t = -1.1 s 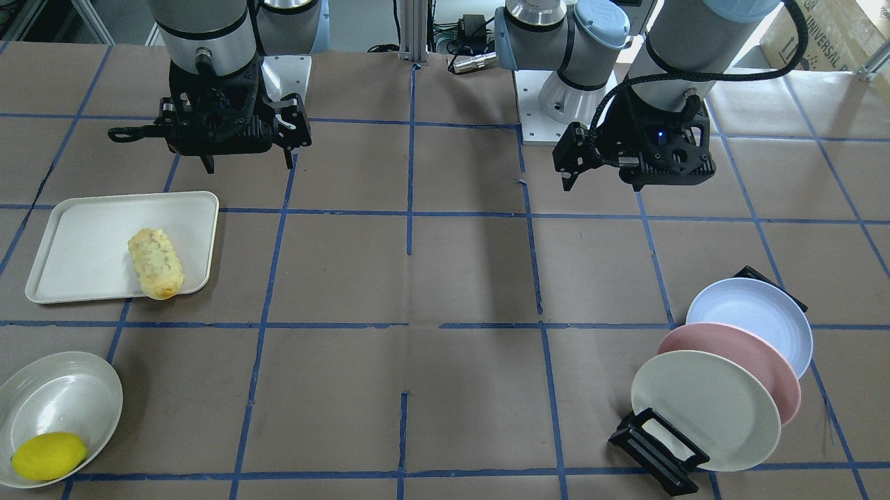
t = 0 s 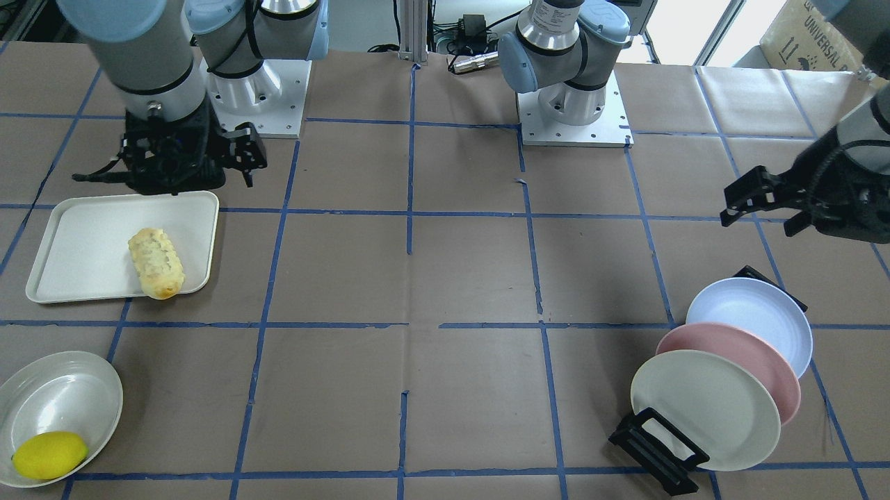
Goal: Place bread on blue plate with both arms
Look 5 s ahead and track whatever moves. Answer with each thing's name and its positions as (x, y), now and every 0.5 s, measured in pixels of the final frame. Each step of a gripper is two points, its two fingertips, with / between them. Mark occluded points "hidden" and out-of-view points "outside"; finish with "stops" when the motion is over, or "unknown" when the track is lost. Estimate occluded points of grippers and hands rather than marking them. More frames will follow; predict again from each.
yellow bread roll: (156, 262) (156, 262) (154, 261) (147, 256) (140, 250) (158, 226) (186, 196) (215, 176) (237, 174) (241, 176) (273, 207)
blue plate: (750, 328) (750, 328) (749, 327) (746, 325) (743, 323) (739, 298) (733, 265) (675, 234) (560, 226) (475, 265) (431, 289)
robot's left gripper: (779, 231)/(720, 222) (840, 285)/(786, 273) (848, 337)/(800, 325) (811, 348)/(775, 337) (790, 344)/(778, 341) (795, 339)/(791, 338) (802, 299)/(799, 298) (739, 230)/(735, 229) (605, 228)/(601, 227) (517, 270)/(513, 268) (463, 308)/(459, 307)
robot's right gripper: (248, 184)/(179, 191) (164, 230)/(103, 241) (183, 257)/(132, 271) (188, 259)/(151, 269) (158, 256)/(150, 258) (115, 221)/(108, 222) (165, 181)/(157, 182) (233, 162)/(225, 162) (244, 161)/(236, 161) (246, 162)/(238, 162) (286, 189)/(279, 190)

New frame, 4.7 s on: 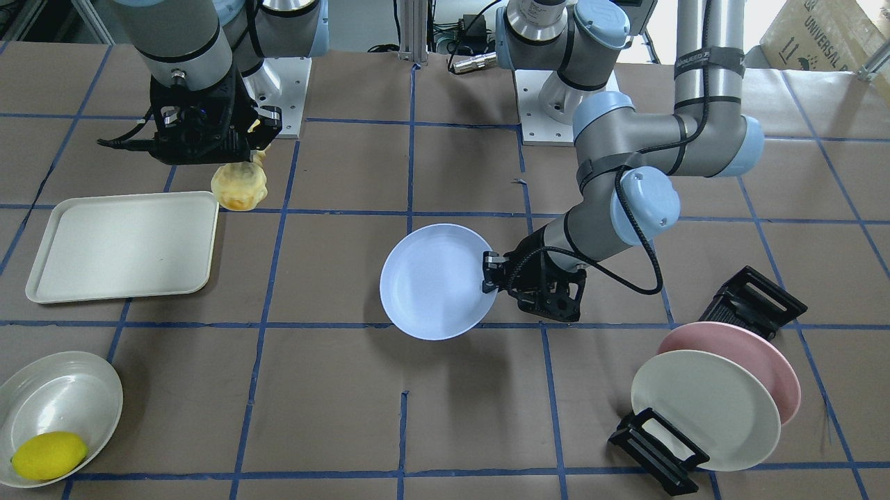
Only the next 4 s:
yellow bread roll: (242, 176) (296, 229) (351, 282) (399, 329) (407, 335) stops
blue plate: (438, 282) (425, 295) (412, 307) (400, 318) stops
robot's left gripper: (488, 290)/(484, 289) (457, 317)/(452, 315) (511, 322)/(476, 313) (596, 260)/(542, 256) (644, 200)/(582, 200) (651, 181)/(587, 180) (646, 178)/(582, 177) (641, 176)/(577, 174) (653, 175)/(587, 174)
robot's right gripper: (251, 165)/(243, 165) (330, 222)/(323, 224) (369, 285)/(363, 286) (398, 320)/(391, 322) (413, 332)/(389, 339) (413, 314)/(356, 330) (288, 241)/(218, 250) (227, 192)/(156, 194) (318, 230)/(253, 242)

